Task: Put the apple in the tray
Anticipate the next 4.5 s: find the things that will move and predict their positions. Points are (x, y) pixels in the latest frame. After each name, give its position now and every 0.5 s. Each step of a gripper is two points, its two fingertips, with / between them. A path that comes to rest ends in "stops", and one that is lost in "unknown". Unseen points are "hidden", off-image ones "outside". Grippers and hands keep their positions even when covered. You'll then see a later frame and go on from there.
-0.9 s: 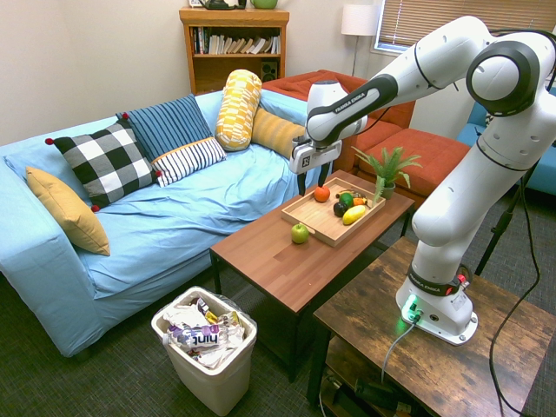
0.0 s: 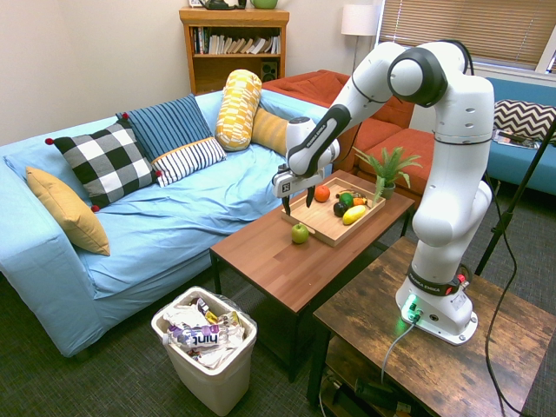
green apple: (300, 234) (300, 234) (300, 234) (300, 234) (299, 234) (296, 229) (303, 202) (319, 208) (320, 212) (318, 216)
robot gripper: (288, 215)/(308, 208) (287, 228)/(307, 219) (288, 234)/(308, 225) (289, 238)/(308, 230) (289, 239)/(307, 230) (287, 235)/(305, 226) (295, 207)/(313, 200) (310, 213)/(327, 207) (311, 217)/(328, 211) (308, 219)/(327, 215)

